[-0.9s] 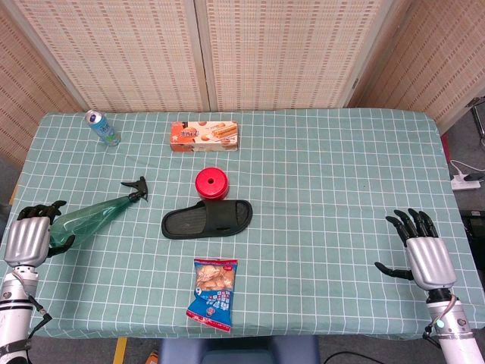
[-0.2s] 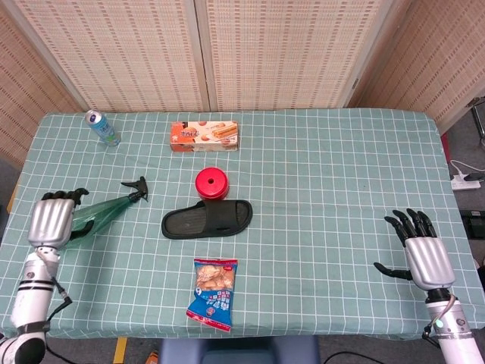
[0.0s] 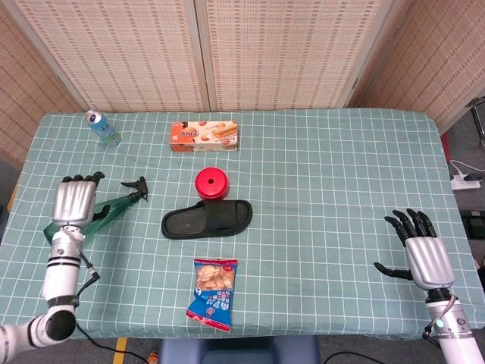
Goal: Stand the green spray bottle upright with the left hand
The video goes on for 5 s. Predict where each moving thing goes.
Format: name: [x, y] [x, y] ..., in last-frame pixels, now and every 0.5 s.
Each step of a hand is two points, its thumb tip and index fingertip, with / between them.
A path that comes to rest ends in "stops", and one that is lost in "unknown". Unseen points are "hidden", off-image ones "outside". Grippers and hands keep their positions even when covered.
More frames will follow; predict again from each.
green spray bottle: [89, 218] [89, 218] [89, 218] [88, 218] [86, 217] [86, 217] [83, 218] [83, 212] [89, 190] [100, 164] [104, 160]
left hand: [108, 206]/[104, 175] [108, 202]/[95, 168] [118, 202]/[108, 176] [120, 202]/[108, 183] [126, 198]/[115, 185] [128, 195]/[119, 181] [125, 196]/[115, 182] [125, 191]/[112, 177] [123, 174]/[110, 161] [110, 156]/[97, 146] [98, 150]/[82, 143]

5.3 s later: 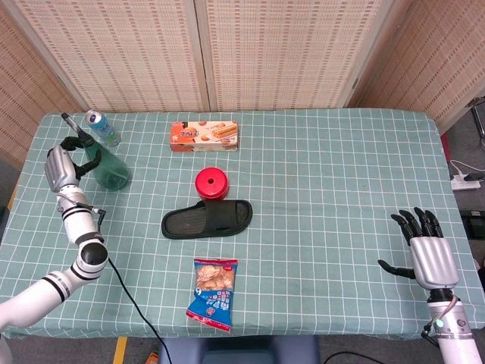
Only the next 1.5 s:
left hand: [99, 151]/[83, 145] [103, 157]/[72, 132] [89, 166]/[50, 139] [72, 177]/[32, 149]

